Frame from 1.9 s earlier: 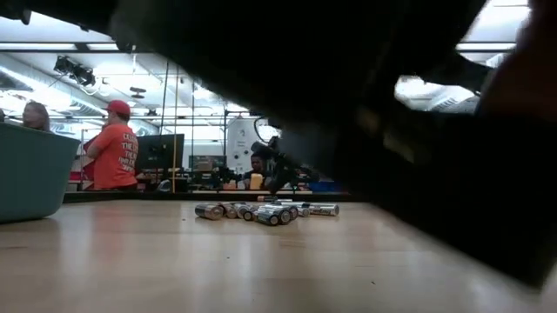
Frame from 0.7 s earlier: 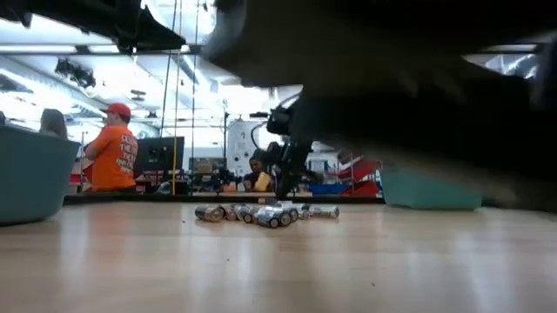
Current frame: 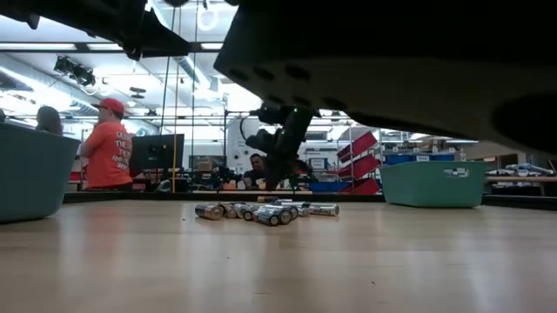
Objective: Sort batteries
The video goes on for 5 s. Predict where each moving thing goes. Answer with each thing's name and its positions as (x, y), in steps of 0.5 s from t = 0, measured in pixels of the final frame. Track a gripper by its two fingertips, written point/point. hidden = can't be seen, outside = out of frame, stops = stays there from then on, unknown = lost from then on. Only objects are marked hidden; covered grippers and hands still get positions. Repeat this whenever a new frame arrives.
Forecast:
black and copper battery: (267, 199) (262, 199) (257, 200) (251, 200) (246, 200) (246, 200) (249, 200) (251, 200) (251, 200) hidden hidden
robot's left gripper: (189, 53)/(191, 49) (190, 53)/(192, 50) (190, 50)/(193, 47) (192, 83)/(193, 80) (224, 134)/(223, 134) (235, 163)/(236, 164) (219, 112)/(220, 111) (197, 48)/(198, 46) (193, 55)/(194, 53) stops
robot's right gripper: (266, 189)/(266, 189) (273, 200)/(273, 200) (271, 193)/(271, 193) (282, 125)/(282, 125) (292, 42)/(292, 42) (294, 54)/(294, 54) (280, 124)/(280, 124) (253, 170)/(253, 170) (249, 177)/(251, 177) (243, 183)/(255, 185) (244, 191)/(256, 194)

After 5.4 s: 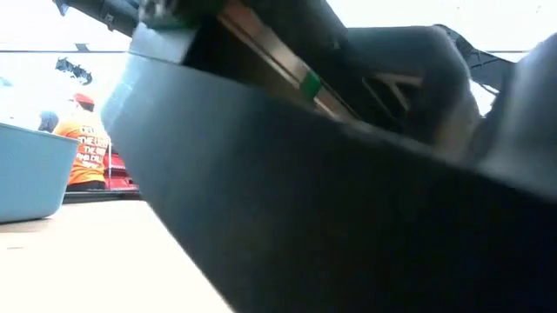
robot's right gripper: (245, 189)/(255, 193) (246, 193)/(254, 197) (245, 191)/(252, 196) (244, 189)/(250, 195) (244, 188)/(249, 192) (241, 154)/(244, 158) (237, 147)/(240, 151) (241, 167)/(244, 170) (245, 172)/(249, 175) (245, 174)/(247, 176) (242, 170)/(243, 173)

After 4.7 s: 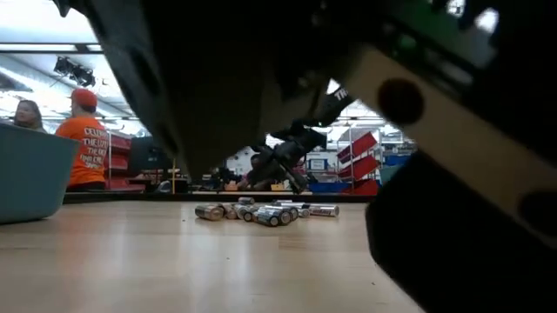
black and copper battery: (246, 200) (246, 200) (246, 200) (246, 200) (246, 200) (246, 200) (246, 200) (246, 200) (241, 200) (217, 201) (201, 201)
robot's left gripper: (191, 62)/(192, 61) (192, 58)/(194, 58) (192, 59)/(193, 58) (208, 72)/(208, 72) (239, 128)/(239, 128) (245, 165)/(245, 165) (250, 185)/(250, 185) (243, 192)/(243, 192) (249, 193)/(249, 193) (238, 198)/(238, 198) (202, 170)/(201, 170)
robot's right gripper: (245, 176)/(247, 177) (239, 162)/(240, 164) (212, 123)/(212, 125) (306, 116)/(307, 116) (329, 102)/(330, 102) (337, 108)/(338, 109) (337, 108)/(338, 109) (334, 106)/(335, 107) (333, 105)/(334, 106) (331, 104)/(332, 105) (324, 100)/(325, 100)

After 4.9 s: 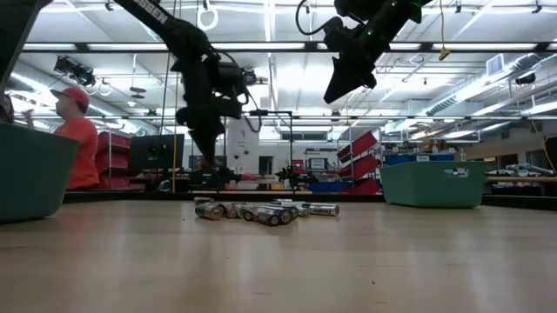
black and copper battery: (204, 201) (192, 201) (184, 203) (185, 203) (218, 181) (261, 98) (279, 64) (282, 56) (283, 51) (283, 50) (290, 53)
robot's left gripper: (209, 165)/(209, 165) (195, 190)/(188, 190) (186, 205)/(178, 207) (184, 207)/(183, 207) (216, 176)/(216, 176) (266, 93)/(265, 93) (281, 65)/(280, 64) (285, 53)/(284, 53) (285, 52)/(285, 52) (287, 50)/(285, 49) (286, 64)/(283, 62)
robot's right gripper: (325, 100)/(326, 101) (323, 107)/(324, 108) (325, 117)/(325, 117) (324, 117)/(325, 118) (306, 99)/(307, 100) (276, 46)/(277, 47) (277, 43)/(283, 46) (276, 41)/(283, 45) (278, 38)/(281, 40) stops

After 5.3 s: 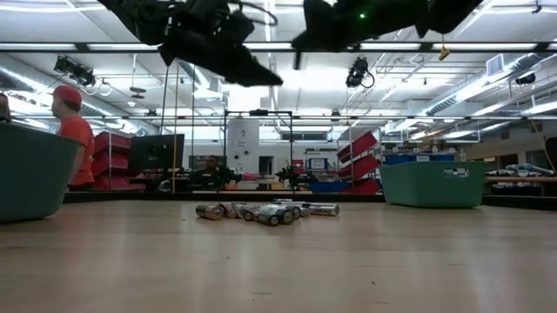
black and copper battery: (298, 57) (377, 119) hidden hidden hidden hidden hidden hidden hidden hidden hidden
robot's left gripper: (281, 85)/(278, 83) (262, 117)/(262, 115) (263, 115)/(265, 113) (262, 116)/(264, 114) (256, 123)/(255, 120) (222, 148)/(216, 142) (219, 140)/(220, 138) (217, 91)/(217, 86) (198, 71)/(198, 63) (189, 78)/(193, 74) (187, 82)/(191, 78)
robot's right gripper: (295, 46)/(297, 46) (379, 114)/(381, 114) (414, 168)/(418, 169) (411, 179)/(418, 178) (373, 143)/(379, 145) (308, 76)/(310, 78) (273, 94)/(275, 96) (250, 126)/(251, 127) (246, 141)/(247, 142) (228, 163)/(229, 163) (228, 192)/(231, 191)

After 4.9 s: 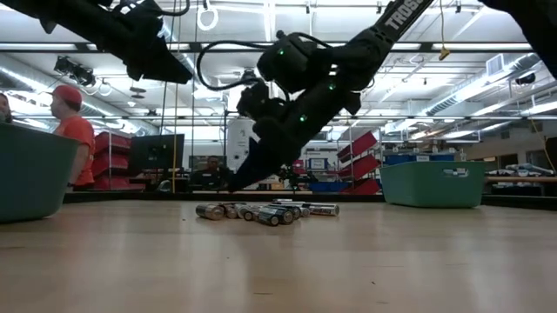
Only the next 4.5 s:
robot's right gripper: (227, 188)/(230, 187) (231, 199)/(233, 197) (225, 183)/(227, 182) (237, 189)/(235, 187) (240, 194)/(237, 192) (236, 191)/(234, 189) (235, 191)/(233, 188) (236, 197)/(234, 194) (237, 197)/(235, 194) (236, 212)/(235, 208)

